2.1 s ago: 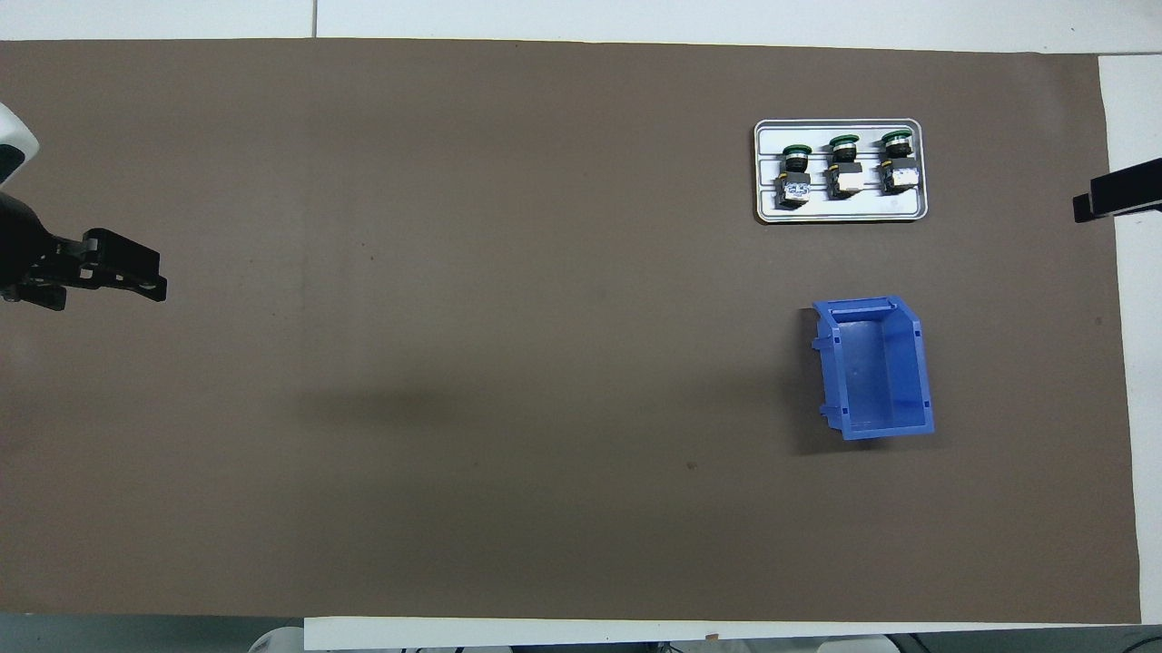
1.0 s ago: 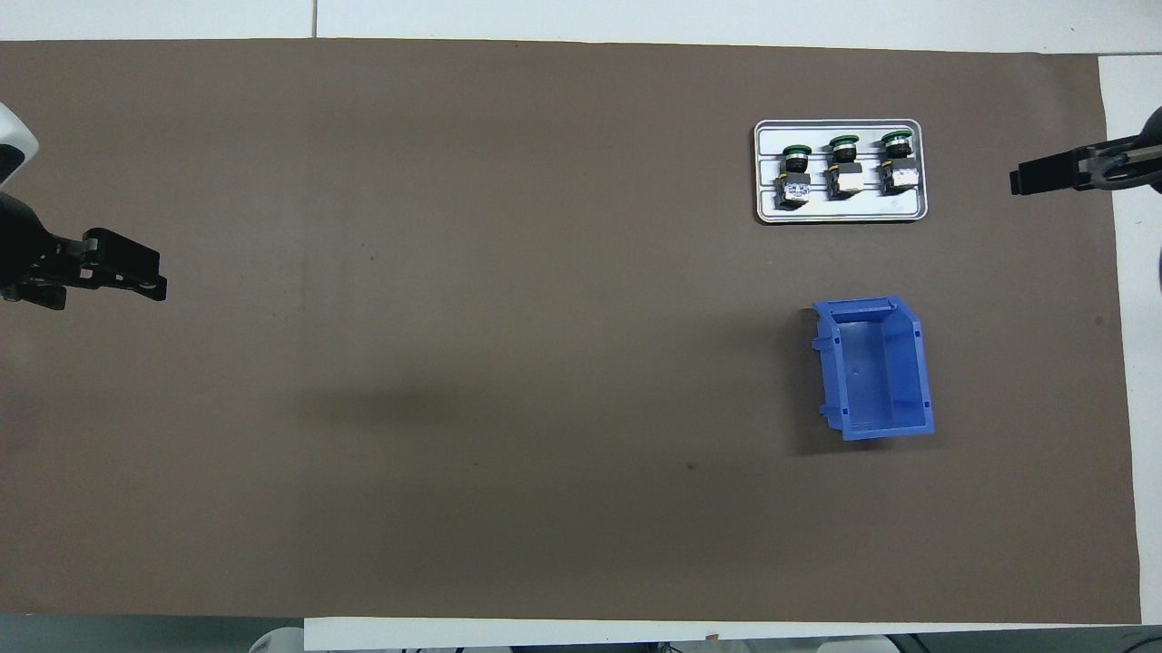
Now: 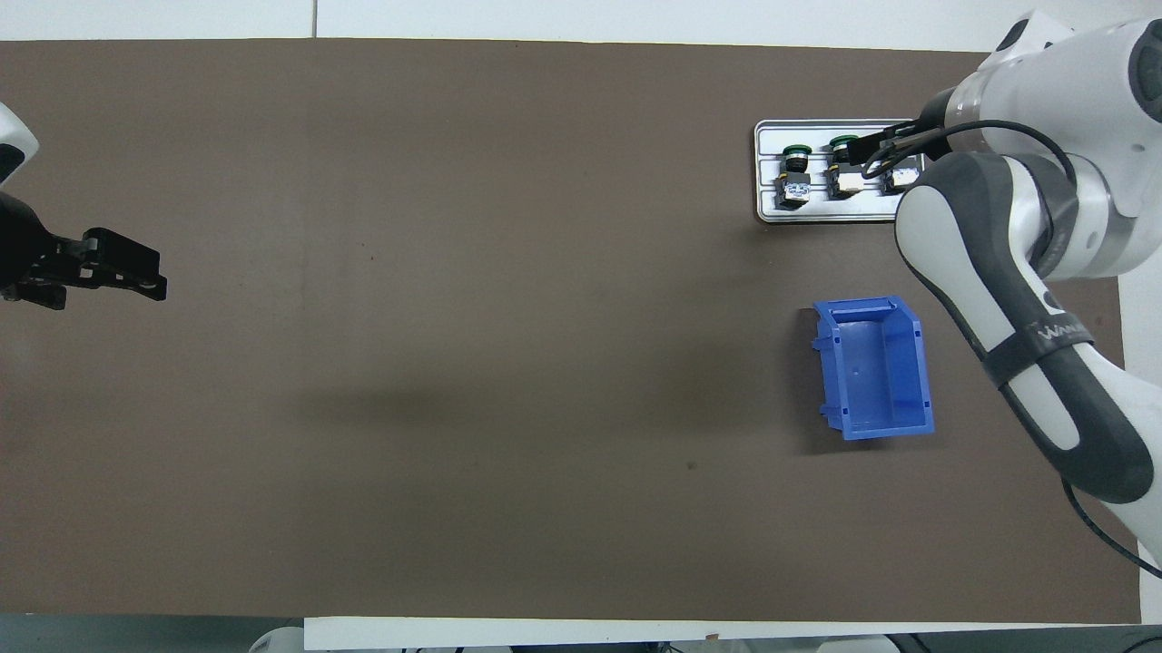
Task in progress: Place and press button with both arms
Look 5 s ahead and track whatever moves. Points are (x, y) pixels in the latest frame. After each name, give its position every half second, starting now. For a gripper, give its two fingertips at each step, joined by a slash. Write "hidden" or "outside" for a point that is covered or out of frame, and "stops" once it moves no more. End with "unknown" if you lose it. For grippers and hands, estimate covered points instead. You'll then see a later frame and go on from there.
robot's right gripper: (920, 136)/(853, 153) (862, 132)/(803, 145) (833, 142)/(778, 155) (813, 155)/(760, 170) (818, 164)/(767, 177) (814, 175)/(770, 187) (805, 178)/(780, 185) (820, 168)/(793, 175) (827, 177)/(799, 164) (713, 221)/(696, 194) (648, 254)/(637, 225)

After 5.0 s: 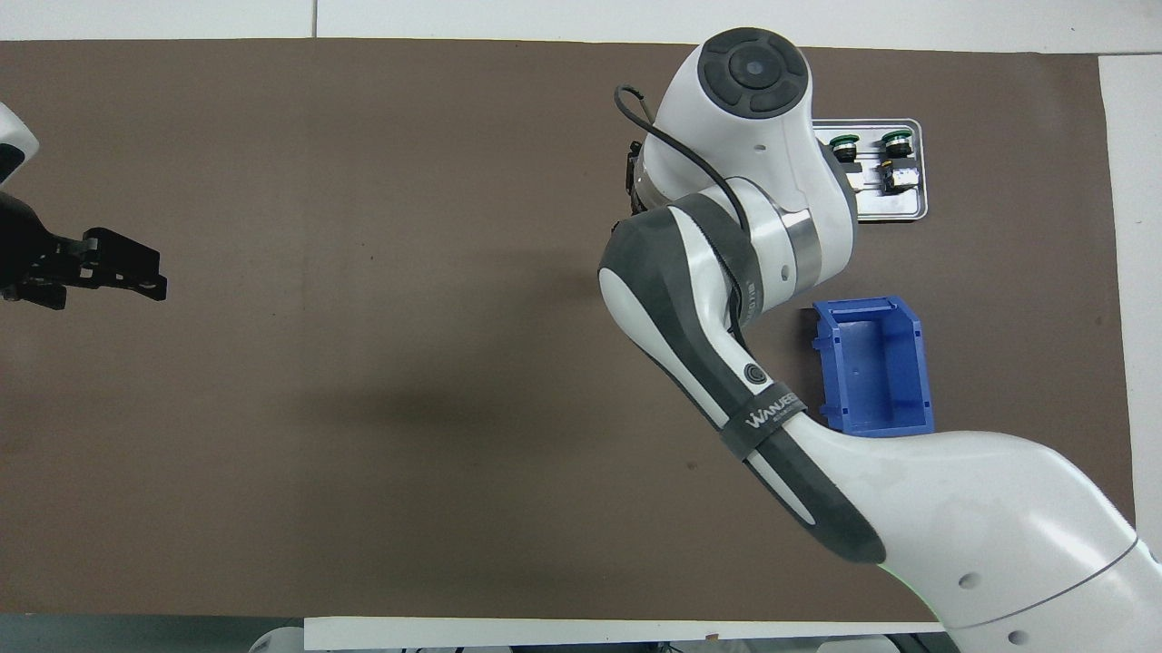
robot's left gripper: (154, 288)/(58, 298) (154, 288)/(58, 298) (154, 288)/(58, 298) (154, 288)/(58, 298) (154, 288)/(58, 298) (154, 288)/(58, 298) (155, 288)/(58, 304) (237, 239)/(168, 309) (422, 229)/(408, 306) (538, 251)/(539, 318) (575, 254)/(577, 319)
robot's right gripper: (648, 254)/(638, 225) (603, 284)/(594, 256) (590, 285)/(585, 258) (578, 315)/(572, 289) (587, 332)/(573, 278) (669, 306)/(629, 253) (858, 232)/(779, 206) (1042, 209)/(945, 193) (1121, 195)/(1012, 191) (1062, 193)/(958, 182) (1082, 204)/(980, 186)

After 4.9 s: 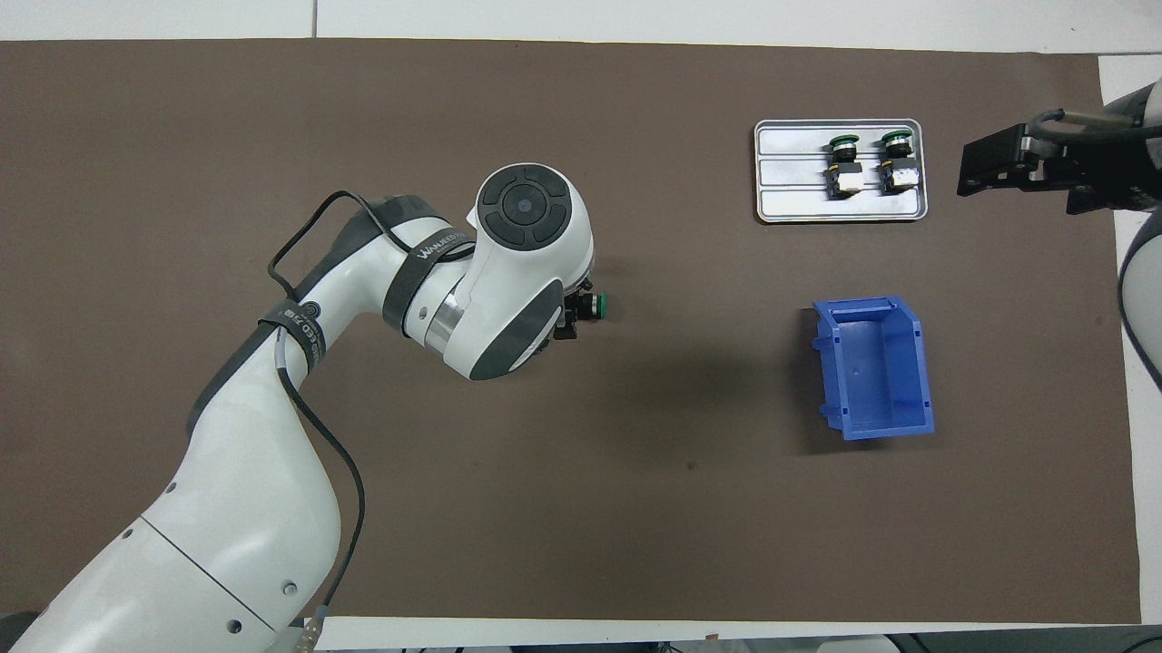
green push button: (577, 305) hidden hidden hidden hidden hidden (578, 240) (575, 243) (578, 249) (588, 262) (610, 273)
robot's left gripper: (563, 248)/(566, 314) (588, 272)/(590, 335) (591, 275)/(594, 336) (593, 285)/(596, 335) (597, 299)/(598, 326) (591, 255)/(595, 283) (585, 228)/(591, 258) (580, 233)/(586, 262) (582, 228)/(590, 257) (594, 235)/(601, 265) (614, 245)/(621, 275)
robot's right gripper: (1068, 201)/(966, 185) (1110, 223)/(1006, 203) (1143, 225)/(1036, 217) stops

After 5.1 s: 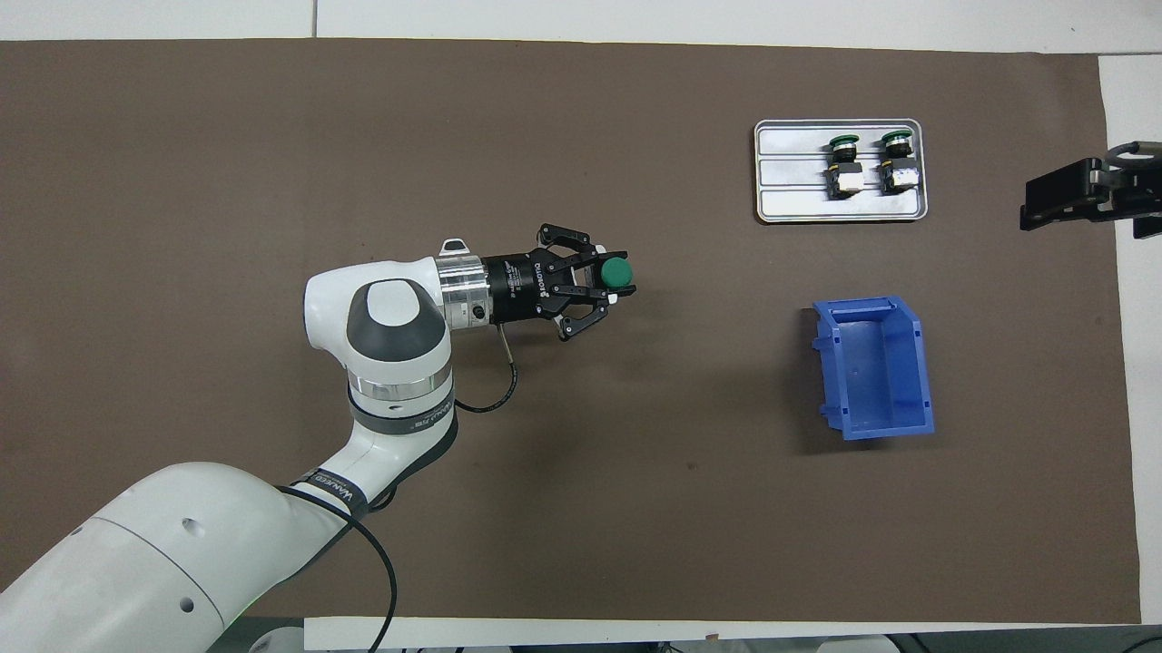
green push button: (616, 276) (631, 287) (630, 299) (627, 307) (623, 310) stops
robot's left gripper: (620, 252)/(628, 281) (639, 266)/(647, 294) (639, 280)/(644, 308) (634, 288)/(640, 315) (636, 294)/(642, 321) (627, 289)/(636, 324) (609, 279)/(625, 340) (593, 277)/(609, 338) (577, 308)/(586, 372) (461, 279)/(453, 346) (359, 240)/(329, 306)

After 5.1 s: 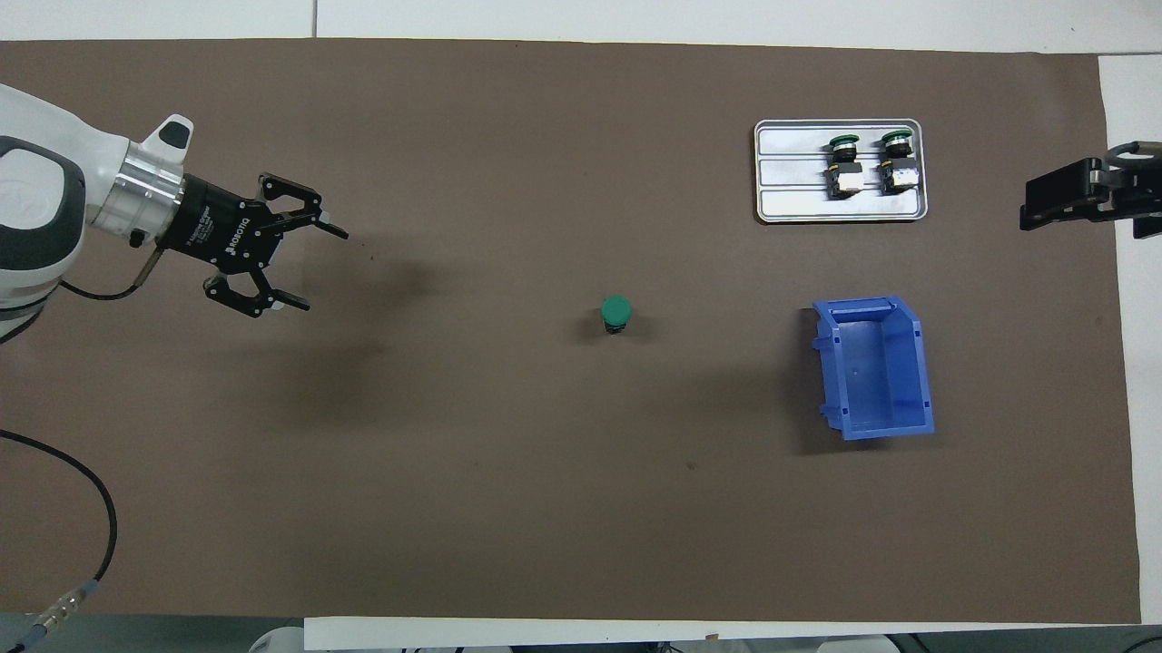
robot's left gripper: (339, 236)/(305, 300) (217, 247)/(157, 304) (157, 255)/(63, 288) (149, 272)/(48, 280) (132, 281)/(31, 283) (129, 284)/(29, 279) (131, 278)/(32, 272) (189, 253)/(100, 256) (370, 291)/(361, 293) (565, 303)/(565, 303) (611, 319)/(610, 319)
robot's right gripper: (1135, 226)/(1028, 219) (1135, 251)/(1028, 243) (1145, 262)/(1038, 260) (1131, 259)/(1024, 263) stops

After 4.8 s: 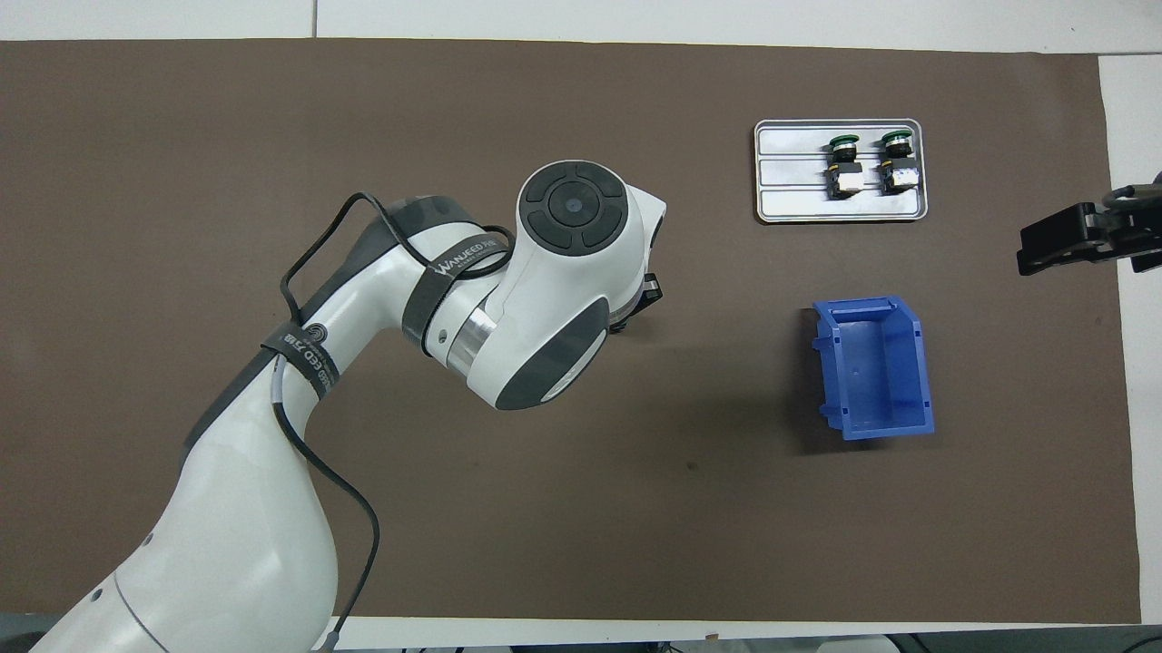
robot's left gripper: (605, 318)/(604, 318) (611, 317)/(611, 317) (615, 312)/(614, 313) (618, 304)/(617, 304) (620, 300)/(620, 300) (620, 302)/(619, 303) (615, 304)/(615, 304) (554, 260)/(525, 276) (424, 228)/(342, 261) (175, 245)/(74, 262) (128, 300)/(28, 306)
robot's right gripper: (1133, 260)/(1026, 264) (1133, 260)/(1026, 264) (1133, 260)/(1026, 264) (1133, 260)/(1026, 264) (1133, 260)/(1026, 264) (1133, 260)/(1026, 264) (1133, 260)/(1026, 264) (1137, 263)/(1030, 267) (1115, 250)/(1014, 263) (984, 230)/(895, 232) (790, 234)/(714, 238)

